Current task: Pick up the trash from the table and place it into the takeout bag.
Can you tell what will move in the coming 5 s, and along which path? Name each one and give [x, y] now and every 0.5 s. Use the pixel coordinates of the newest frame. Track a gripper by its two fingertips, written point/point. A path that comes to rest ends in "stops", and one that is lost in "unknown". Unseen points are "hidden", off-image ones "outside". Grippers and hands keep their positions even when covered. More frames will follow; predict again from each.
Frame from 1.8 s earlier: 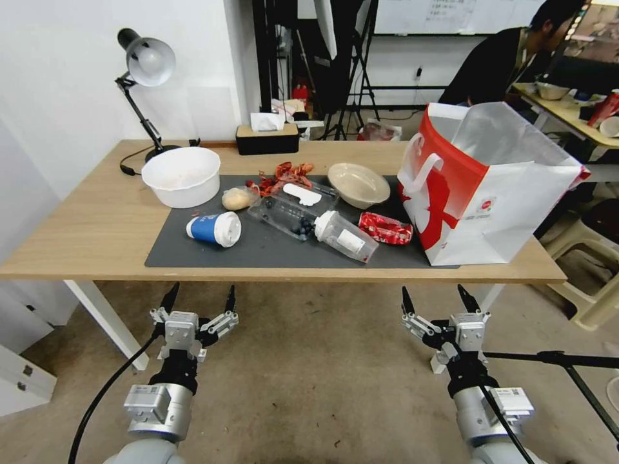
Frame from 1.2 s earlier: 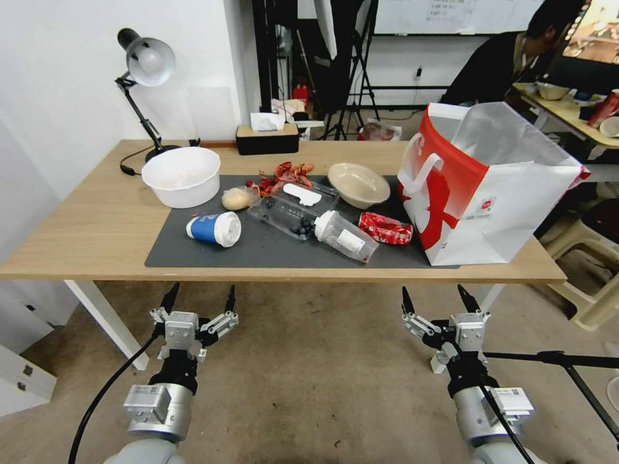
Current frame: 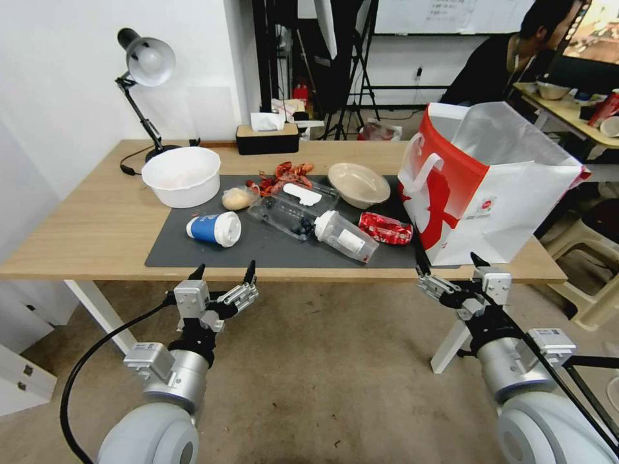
clear plastic cup with white lid: [346, 237] [346, 237] [346, 237] [346, 237] [344, 234] [345, 223] [431, 157] [498, 108] hidden hidden hidden
robot's right gripper: [470, 253]/[418, 253] [424, 243]/[383, 250] [391, 234]/[358, 241] [372, 239]/[343, 245] [362, 245]/[343, 248] [360, 231]/[345, 234] [451, 114]/[430, 111] [515, 130]/[486, 123] [525, 130]/[478, 116] [457, 158]/[407, 172] [449, 251]/[400, 262]

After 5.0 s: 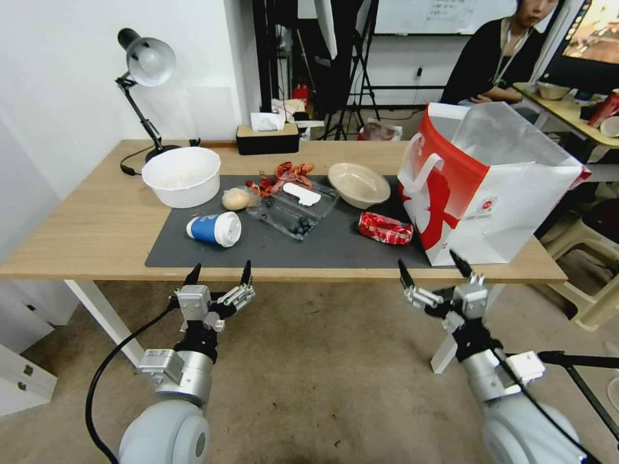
crushed red soda can: [386, 228] [386, 228] [386, 228] [386, 228] [386, 228] [384, 229] [376, 231] [369, 234] [368, 238] [379, 187] [455, 119]
robot's right gripper: [449, 251]/[400, 262] [451, 255]/[403, 263] [442, 226]/[397, 228] [409, 207]/[373, 223] [390, 209]/[359, 228] [383, 210]/[353, 229] [382, 217]/[357, 232] [373, 229]/[364, 234] [371, 236]/[368, 238] [377, 180]/[374, 181] [489, 66]/[485, 66]

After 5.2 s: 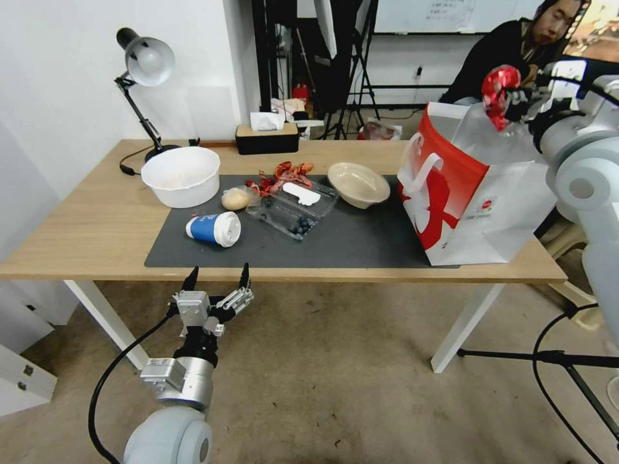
robot's right gripper: [520, 85]/[515, 85] [526, 88]/[492, 87] [480, 99]/[433, 102] [461, 209]/[407, 220] [453, 267]/[404, 272] [448, 263]/[400, 267] [426, 236]/[384, 232] [393, 218]/[361, 205] [384, 206]/[358, 187] [384, 205]/[359, 185] [374, 204]/[360, 194]

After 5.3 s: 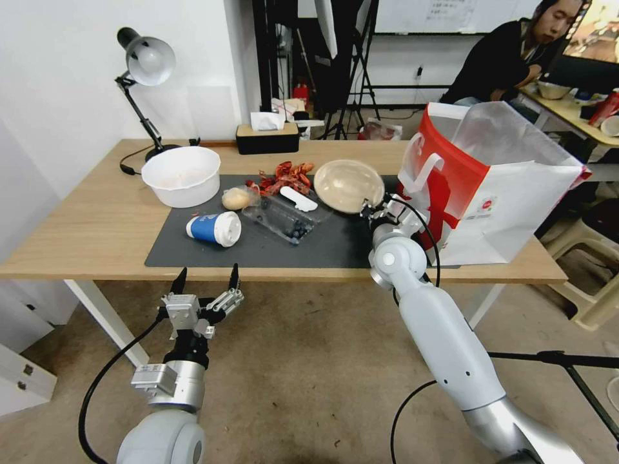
beige paper bowl: [349, 187] [363, 147] [377, 107] [423, 70] [486, 92] hidden hidden hidden hidden hidden hidden
robot's right gripper: [372, 204]/[366, 199] [377, 188]/[377, 188] [377, 137]/[376, 137] [478, 69]/[477, 69] [533, 90]/[530, 91] [564, 101]/[534, 106] [582, 70]/[521, 71] [485, 126]/[434, 132] [465, 207]/[415, 212] [458, 262]/[411, 263] [459, 273]/[412, 274]

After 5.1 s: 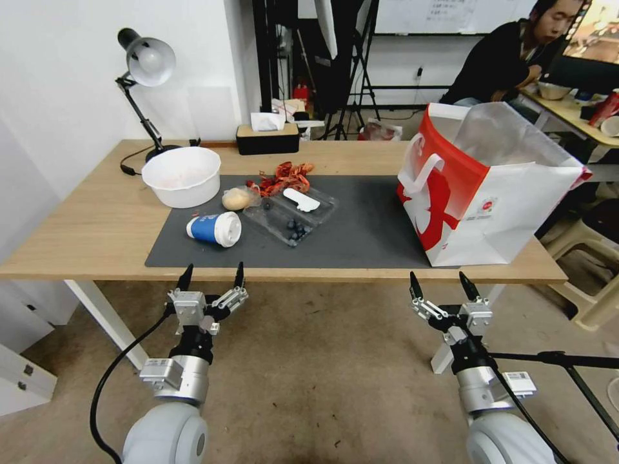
blue paper cup with white lid: [215, 229] [215, 229] [215, 229] [215, 229] [215, 229] [215, 229] [216, 229] [223, 224] [229, 214] [260, 172] [308, 148]
robot's left gripper: [194, 265]/[242, 264] [191, 244]/[237, 249] [194, 215]/[232, 239] [173, 209]/[194, 245] [185, 207]/[200, 243] [200, 206]/[210, 242] [200, 206]/[205, 239] [209, 218]/[210, 231] [214, 216]/[214, 216] [241, 175]/[241, 175] [288, 147]/[288, 147]
robot's right gripper: [459, 273]/[412, 273] [460, 268]/[413, 269] [460, 263]/[413, 264] [452, 253]/[405, 255] [447, 252]/[401, 254] [451, 266]/[404, 267] [454, 267]/[408, 268] [454, 267]/[407, 267] [454, 267]/[407, 268] [455, 272]/[408, 272] [458, 272]/[411, 271]

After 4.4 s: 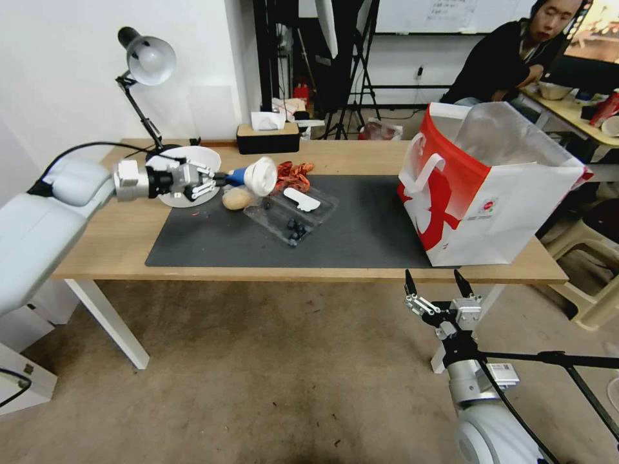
blue paper cup with white lid: [251, 177] [293, 155] [368, 120] [432, 92] [450, 94] [469, 95] hidden hidden hidden hidden hidden
robot's left gripper: [236, 181]/[236, 181] [277, 157]/[277, 157] [355, 107]/[355, 108] [418, 91]/[418, 91] [494, 97]/[494, 97] [453, 93]/[453, 93] [449, 100]/[449, 100] [458, 97]/[458, 98] [467, 75]/[465, 104] [420, 46]/[438, 90] [335, 74]/[366, 99]
robot's right gripper: [454, 271]/[407, 271] [457, 272]/[410, 272] [463, 272]/[415, 271] [465, 271]/[417, 269] stops

